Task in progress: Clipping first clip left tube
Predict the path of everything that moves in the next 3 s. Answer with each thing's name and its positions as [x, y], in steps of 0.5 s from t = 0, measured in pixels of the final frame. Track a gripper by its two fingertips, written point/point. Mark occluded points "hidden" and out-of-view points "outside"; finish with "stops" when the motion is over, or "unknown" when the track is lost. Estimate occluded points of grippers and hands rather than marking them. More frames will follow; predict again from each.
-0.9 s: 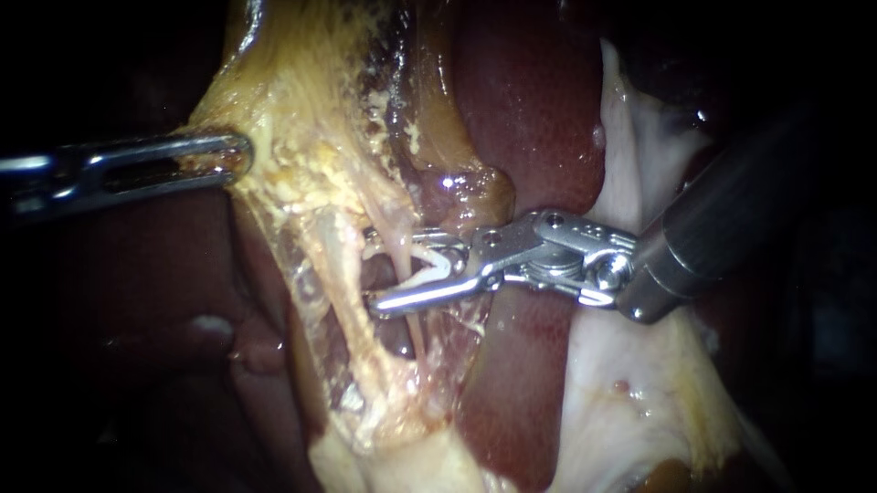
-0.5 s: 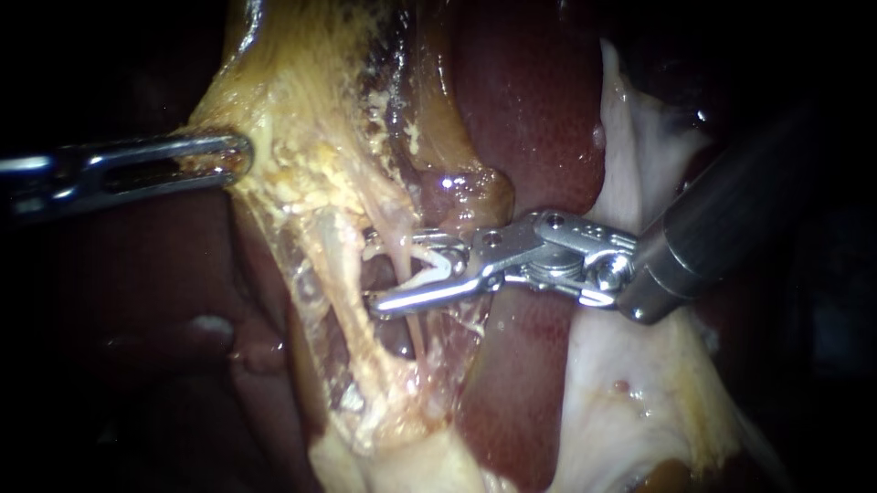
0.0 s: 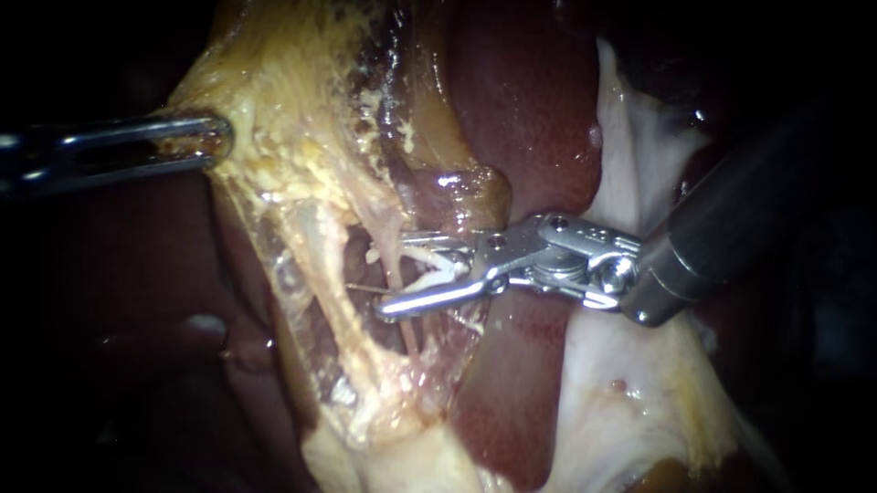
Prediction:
white surgical clip: [418, 271] [458, 285] [457, 297] [430, 308] [402, 319] [384, 338] [373, 364]
yellow gallbladder with tubes: [338, 151] [330, 147] [328, 147] [331, 149] [334, 151] [344, 155] [357, 160]
left gripper: [233, 133]/[229, 151] [220, 124]/[216, 143] [218, 123]/[214, 142] [223, 126]/[219, 146] [228, 130]/[224, 149] [247, 137]/[243, 156] [275, 146]/[270, 164]
right gripper: [375, 240]/[380, 312] [411, 256]/[426, 332] [410, 269]/[425, 346] [385, 280]/[394, 356] [359, 290]/[363, 367] [342, 310]/[346, 387] [331, 336]/[338, 413]

